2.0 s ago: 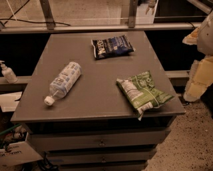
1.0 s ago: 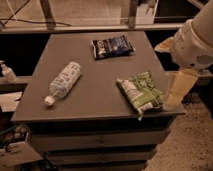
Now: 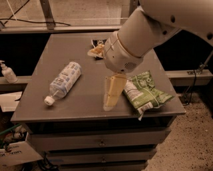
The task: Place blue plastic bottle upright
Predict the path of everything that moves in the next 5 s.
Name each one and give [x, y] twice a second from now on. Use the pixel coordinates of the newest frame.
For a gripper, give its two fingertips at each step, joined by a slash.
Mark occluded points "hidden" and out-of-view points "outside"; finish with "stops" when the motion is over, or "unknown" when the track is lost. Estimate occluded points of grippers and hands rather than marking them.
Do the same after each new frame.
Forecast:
clear plastic bottle with blue label: [64, 82] [64, 82] [64, 82] [64, 82] [64, 82] [64, 82] [64, 82] [62, 81] [57, 80] [50, 81] [38, 87]
robot gripper: [88, 54]/[107, 109] [82, 56]/[103, 110] [67, 61]/[94, 114] [41, 67]/[77, 112] [30, 67]/[71, 104] [31, 67]/[72, 95] [41, 69]/[76, 89] [52, 73]/[71, 84] [49, 72]/[67, 84] [44, 73]/[60, 87] [35, 76]/[48, 94]

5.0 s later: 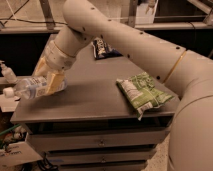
clear plastic bottle with blue label: [38, 87] [21, 73] [14, 59] [15, 58] [20, 58] [27, 58] [34, 59] [38, 62] [42, 65] [41, 67] [40, 66]
robot gripper: [35, 76]/[48, 94] [19, 61]/[29, 84] [10, 46]/[18, 71] [13, 47]/[18, 72] [21, 48]/[23, 72] [32, 49]/[30, 72] [41, 51]/[37, 72] [45, 54]/[40, 75] [49, 57]/[43, 77] [48, 59]/[42, 78] [48, 59]/[42, 78]

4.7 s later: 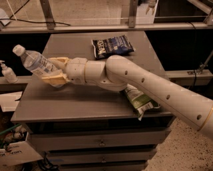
clear plastic bottle with blue label: [40, 67] [41, 66] [34, 59] [25, 49] [21, 49] [20, 55] [19, 61] [24, 64] [29, 68] [32, 69] [35, 69]
robot gripper: [48, 59]/[42, 78] [48, 59]/[42, 78] [42, 52]/[35, 72] [32, 41]/[25, 63] [29, 41]/[21, 64] [28, 48]/[20, 69] [28, 54]/[19, 75] [34, 59]/[25, 79] [39, 62]/[30, 81] [41, 63]/[33, 83] [43, 63]/[35, 83]

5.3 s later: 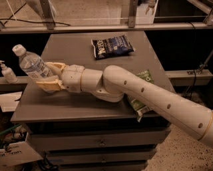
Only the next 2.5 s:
clear plastic bottle with blue label: [36, 69] [39, 69] [44, 67] [52, 65] [57, 59] [59, 56]
robot gripper: [45, 63]/[36, 83] [47, 63]/[38, 82] [52, 61]/[43, 81] [63, 51]/[43, 91] [67, 46]/[46, 92] [68, 44]/[47, 90]

